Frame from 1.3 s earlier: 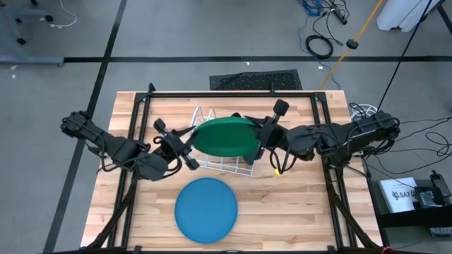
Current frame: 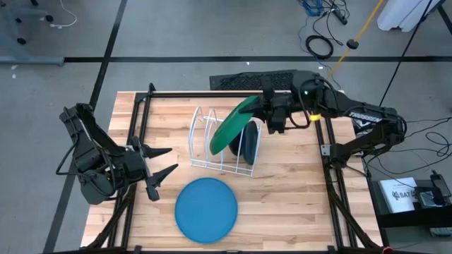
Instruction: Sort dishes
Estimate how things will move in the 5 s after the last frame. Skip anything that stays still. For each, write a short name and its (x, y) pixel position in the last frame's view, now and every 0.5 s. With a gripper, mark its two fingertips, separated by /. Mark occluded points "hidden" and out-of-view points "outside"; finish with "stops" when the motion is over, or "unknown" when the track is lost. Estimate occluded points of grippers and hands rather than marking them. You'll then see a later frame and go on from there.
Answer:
green plate: (234, 125) (230, 127) (225, 129) (221, 131) (219, 132) stops
robot's left gripper: (173, 149)/(178, 165) (174, 149)/(180, 164) (174, 149)/(180, 164) (174, 149)/(180, 164) (174, 149)/(180, 164) (174, 148)/(180, 163) (181, 157)/(186, 169) (183, 189)/(188, 198) (179, 194)/(184, 202) (175, 197)/(180, 206) (181, 196)/(185, 204)
robot's right gripper: (239, 114)/(239, 114) (231, 106)/(231, 106) (224, 107)/(224, 106) (219, 113)/(217, 110) (219, 118)/(215, 110) (224, 123)/(220, 113) (232, 155)/(227, 145) (235, 181)/(230, 171) (239, 192)/(233, 182) stops

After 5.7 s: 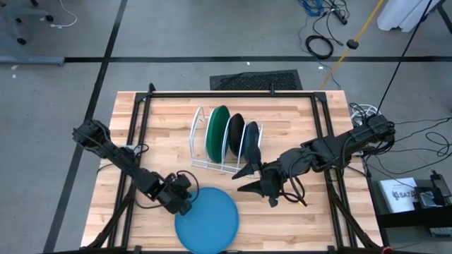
large blue plate: (207, 221) (198, 205) (193, 178) (195, 167) (197, 157) (202, 144) (211, 134) (215, 122) (214, 117) (212, 121) (210, 126)
robot's left gripper: (188, 194)/(188, 195) (184, 178)/(184, 178) (173, 149)/(173, 150) (174, 138)/(174, 138) (174, 134)/(174, 135) (177, 127)/(178, 129) (165, 120)/(170, 136) (163, 123)/(166, 140) (167, 125)/(170, 141) (185, 138)/(190, 152) (189, 138)/(197, 149)
robot's right gripper: (237, 190)/(233, 179) (236, 187)/(232, 176) (230, 174)/(228, 162) (222, 151)/(223, 137) (216, 145)/(217, 135) (219, 124)/(219, 123) (232, 116)/(232, 116) (233, 105)/(233, 105) (227, 102)/(227, 102) (220, 108)/(220, 108) (214, 114)/(214, 114)

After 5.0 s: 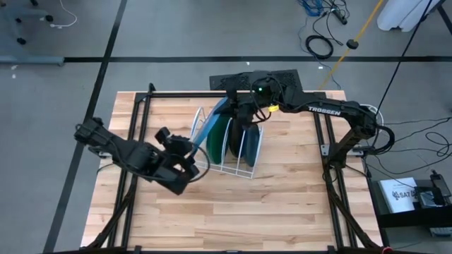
robot's left gripper: (189, 138)/(197, 149) (190, 138)/(197, 148) (182, 132)/(190, 143) (172, 130)/(173, 131) (182, 146)/(182, 146) (181, 140)/(181, 140) (180, 136)/(180, 136) (173, 134)/(173, 134) (176, 139)/(176, 139) stops
robot's right gripper: (214, 114)/(214, 114) (212, 121)/(209, 115) (213, 124)/(210, 117) (240, 142)/(238, 137) (236, 142)/(236, 142) (259, 137)/(259, 137) (273, 138)/(273, 138) (278, 139)/(278, 139) (282, 141)/(282, 141) stops

